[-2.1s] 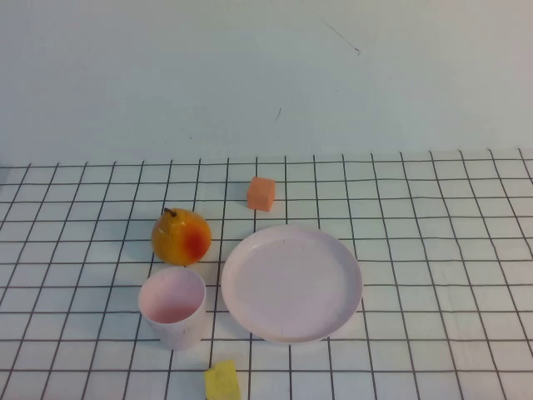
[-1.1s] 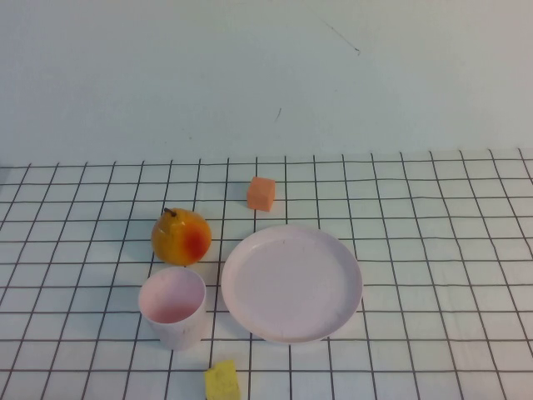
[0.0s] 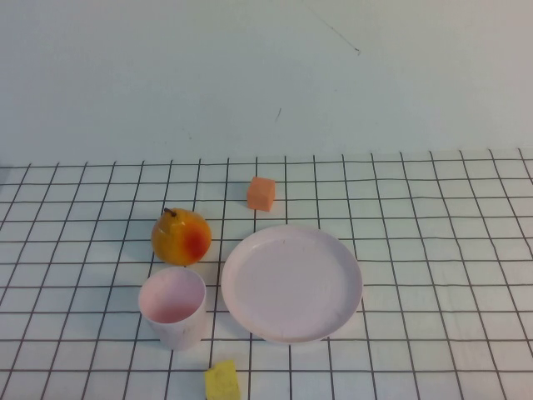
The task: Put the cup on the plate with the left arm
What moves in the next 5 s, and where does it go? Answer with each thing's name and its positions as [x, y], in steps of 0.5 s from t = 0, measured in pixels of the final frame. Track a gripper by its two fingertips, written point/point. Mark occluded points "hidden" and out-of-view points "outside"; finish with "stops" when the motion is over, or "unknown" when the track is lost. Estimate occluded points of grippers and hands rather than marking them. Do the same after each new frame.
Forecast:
pink cup: [172, 308] [172, 308] [172, 308] [172, 308] [172, 308] [172, 308] [172, 308] [172, 308] [171, 306] [189, 293] [237, 266]
robot's left gripper: outside outside outside outside outside [0, 251]/[0, 251] [75, 287]/[98, 281] [116, 293]/[151, 290] [134, 282]/[163, 283] [149, 300]/[150, 300] [192, 231]/[193, 231]

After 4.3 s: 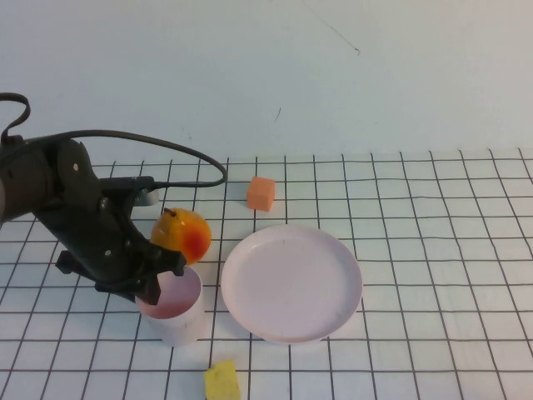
pink cup: [170, 304] [218, 277] [266, 250] [284, 252] [281, 259] stops
robot's left gripper: [145, 297]/[155, 297] [159, 270]/[159, 270] [252, 216]/[253, 217] [255, 247]/[257, 247] [255, 207]/[267, 211] [249, 135]/[249, 135] [203, 202]/[203, 202] [129, 390]/[129, 391] outside [33, 397]/[33, 397] outside

